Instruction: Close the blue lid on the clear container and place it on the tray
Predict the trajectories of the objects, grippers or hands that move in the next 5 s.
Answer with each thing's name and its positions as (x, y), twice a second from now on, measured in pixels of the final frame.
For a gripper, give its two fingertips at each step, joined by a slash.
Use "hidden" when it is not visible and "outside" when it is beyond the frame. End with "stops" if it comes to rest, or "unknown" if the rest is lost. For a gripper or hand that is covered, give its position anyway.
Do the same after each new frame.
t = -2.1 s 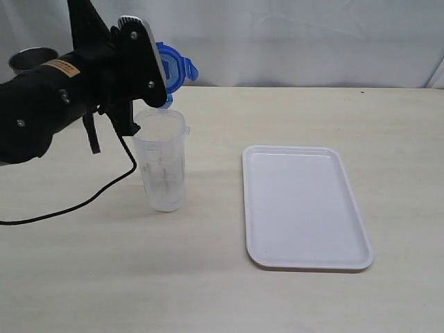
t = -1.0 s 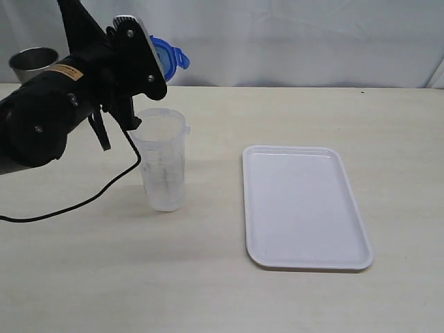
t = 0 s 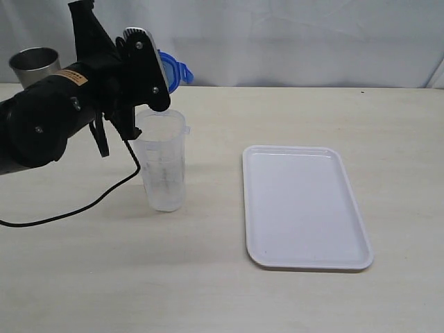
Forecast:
blue lid: (154, 75) (162, 79) (167, 82) (163, 81) (158, 80) (158, 84) (158, 88) (157, 85) (155, 80) stops
robot's left gripper: (142, 52)/(142, 53) (141, 53)/(142, 55) (155, 57)/(156, 59) (152, 51)/(153, 52) (146, 52)/(147, 54) (154, 59)/(154, 60) (149, 62)/(150, 64) (150, 53)/(150, 55) (141, 52)/(142, 53) (136, 31)/(136, 33) (143, 52)/(144, 54)

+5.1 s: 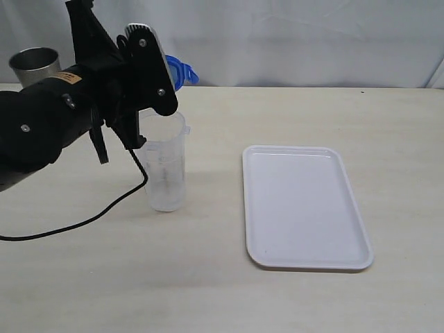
blue lid: (157, 77) (154, 72) (152, 67) (153, 73) (154, 79) (152, 81) (150, 83) (152, 82) (154, 80) (159, 88) (160, 96)
robot's left gripper: (145, 54)/(145, 55) (140, 48)/(140, 49) (133, 41)/(134, 43) (134, 45)/(134, 46) (144, 56)/(145, 57) (132, 48)/(133, 50) (135, 58)/(135, 60) (138, 57)/(139, 59) (143, 60)/(144, 62) (151, 70)/(152, 72) (156, 79)/(156, 80)

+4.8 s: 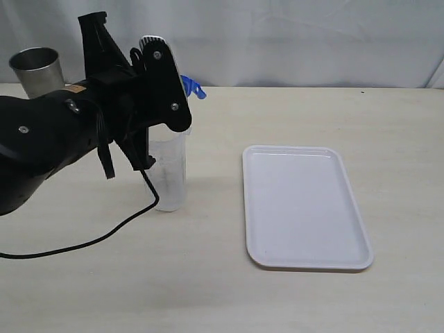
blue lid: (162, 92) (158, 102) (158, 106) (157, 110) (157, 114) (162, 116) (156, 117) (156, 117) (155, 115) (159, 116) (159, 120)
robot's left gripper: (156, 74)/(156, 76) (153, 86)/(154, 88) (152, 96)/(152, 97) (158, 102)/(158, 103) (152, 117)/(153, 118) (160, 122)/(161, 123) (151, 133)/(151, 135) (148, 125)/(149, 127) (147, 121)/(147, 122) (150, 123)/(150, 125) (153, 128)/(153, 129)

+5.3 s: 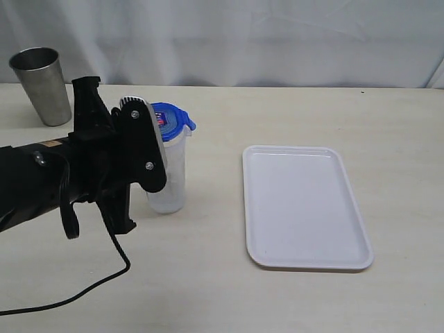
robot's left gripper: (150, 138)/(150, 140) (152, 141)/(152, 142) (149, 138)/(150, 140) (149, 138)/(150, 140) (149, 138)/(150, 140) (148, 123)/(157, 161) (142, 116)/(155, 154) (140, 114)/(155, 148) (134, 107)/(134, 107) (117, 86)/(117, 86) (126, 133)/(126, 133)

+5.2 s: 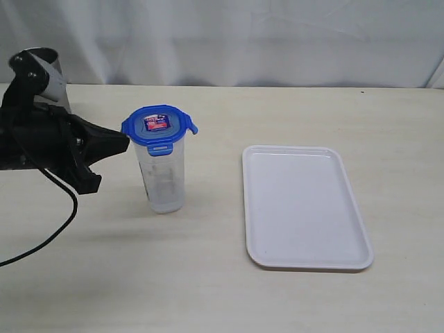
robot's left gripper: (126, 140)/(126, 140) (122, 139)/(122, 139) (113, 129)/(113, 129) (121, 112)/(121, 112) (126, 115)/(126, 115) (125, 119)/(125, 119) (125, 125)/(125, 125) (127, 126)/(127, 126) (112, 124)/(112, 124) (77, 124)/(77, 124) outside

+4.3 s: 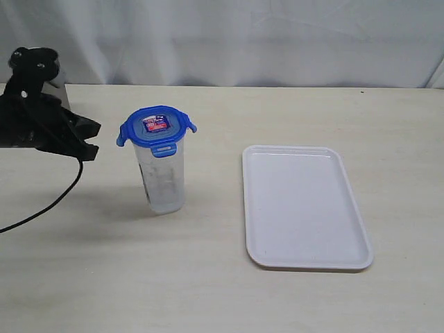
robot's left gripper: (95, 126)/(96, 126) (20, 129)/(20, 129) (4, 91)/(4, 91) (40, 119)/(40, 119) (85, 158)/(85, 158) (101, 162)/(130, 197) (144, 156)/(166, 192) (164, 153)/(184, 191) (165, 150)/(186, 186) (166, 149)/(187, 182) (169, 151)/(187, 181)

